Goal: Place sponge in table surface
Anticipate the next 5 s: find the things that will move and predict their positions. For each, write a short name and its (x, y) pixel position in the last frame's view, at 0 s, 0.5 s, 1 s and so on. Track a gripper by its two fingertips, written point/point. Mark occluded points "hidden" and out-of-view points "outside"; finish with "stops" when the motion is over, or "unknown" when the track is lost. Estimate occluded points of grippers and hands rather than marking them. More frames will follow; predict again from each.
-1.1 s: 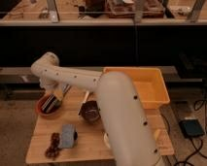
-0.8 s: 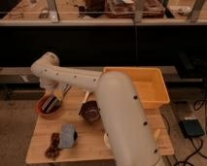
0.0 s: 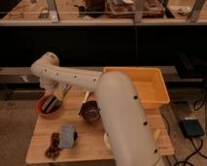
robot's right gripper: (59, 98)/(42, 86) (59, 98)/(42, 86) (59, 98)/(42, 86) (59, 98)/(42, 86) (58, 103)/(36, 95) (61, 117)/(36, 110) (63, 120)/(38, 112) (71, 117)/(44, 113) (81, 120)/(55, 121) (77, 126)/(51, 129) (76, 133)/(49, 135)

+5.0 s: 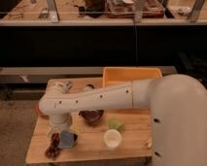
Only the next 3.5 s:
blue-grey sponge: (68, 136) (67, 136) (67, 136) (64, 128) (63, 116) (63, 111) (66, 115) (66, 117)
robot's right gripper: (76, 133)/(49, 135) (75, 135)/(54, 136) (74, 135)/(57, 136) (73, 127)/(55, 128) (71, 111)/(53, 110) (72, 109)/(57, 104) (75, 117)/(59, 108) (74, 118)/(59, 108)

